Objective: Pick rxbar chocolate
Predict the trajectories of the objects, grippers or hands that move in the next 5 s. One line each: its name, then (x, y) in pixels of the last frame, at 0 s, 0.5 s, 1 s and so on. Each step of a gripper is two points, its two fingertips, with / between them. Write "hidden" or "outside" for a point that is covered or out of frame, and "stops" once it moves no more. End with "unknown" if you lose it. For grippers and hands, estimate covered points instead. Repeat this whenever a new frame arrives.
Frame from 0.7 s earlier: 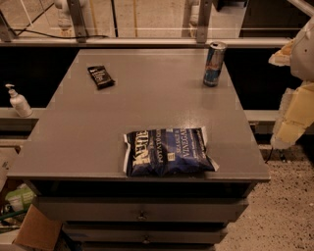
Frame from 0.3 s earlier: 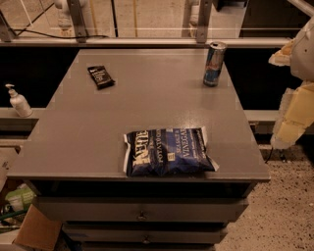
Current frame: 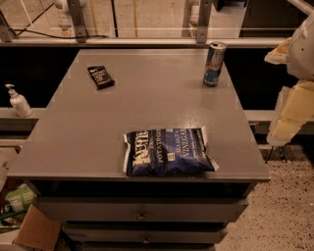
robot gripper: (275, 143)/(267, 58) (229, 138)/(222, 63) (189, 124)/(189, 58) (152, 105)/(162, 49) (130, 96)/(145, 46) (117, 94)/(136, 46) (110, 98)/(129, 54) (103, 99)/(122, 61) (99, 97)/(118, 64) (97, 93)/(115, 66) (100, 88)/(112, 70)

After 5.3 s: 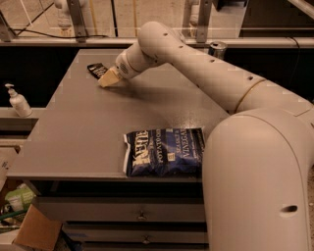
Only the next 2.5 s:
black rxbar chocolate bar: (102, 74) (102, 73) (105, 72) (109, 67) (116, 59) (120, 53)
robot gripper: (102, 84)/(109, 73) (110, 77)/(110, 73) (111, 71)/(111, 67) (114, 61)/(114, 57) (119, 50)/(119, 46) (123, 42)/(123, 38)

